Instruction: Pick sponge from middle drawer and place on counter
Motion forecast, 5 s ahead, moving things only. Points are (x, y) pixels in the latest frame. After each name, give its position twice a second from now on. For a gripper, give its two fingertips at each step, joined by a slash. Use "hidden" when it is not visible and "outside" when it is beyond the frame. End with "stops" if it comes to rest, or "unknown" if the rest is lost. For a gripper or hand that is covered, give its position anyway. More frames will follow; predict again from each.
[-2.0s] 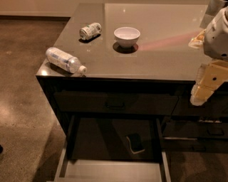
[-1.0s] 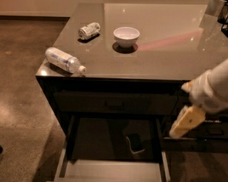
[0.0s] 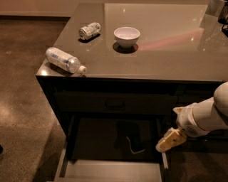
green and yellow sponge: (135, 143) (135, 143) (135, 143) (135, 143) (135, 143) (135, 143) (135, 143) (135, 143) (136, 142) (137, 141) (136, 139)
robot gripper: (158, 149)/(174, 109) (146, 156)/(163, 120) (140, 157)/(158, 122) (136, 160)/(153, 125) (128, 162)/(146, 129) (128, 160)/(147, 128) (126, 157)/(146, 127) (126, 152)/(145, 126) (127, 150)/(145, 127) (128, 149)/(144, 129) (131, 145)/(141, 132)

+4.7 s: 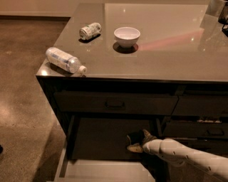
green and yellow sponge: (137, 140) (136, 138) (135, 136) (135, 136) (134, 135) (138, 132) (143, 129) (149, 121) (157, 103) (164, 85) (160, 70)
robot gripper: (128, 148)/(144, 130) (132, 143)/(139, 132) (134, 140)/(137, 133) (135, 139)/(137, 133) (136, 137)/(136, 133) (141, 135)/(142, 131) (147, 133)/(148, 129) (153, 126)/(155, 122) (162, 108)/(164, 103) (171, 91)/(172, 85) (166, 74)/(167, 68)

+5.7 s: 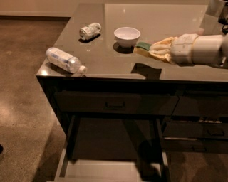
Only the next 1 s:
green and yellow sponge: (146, 50) (145, 58) (145, 59)
robot gripper: (150, 53)/(151, 48) (144, 62)/(148, 50) (144, 70)/(155, 40)

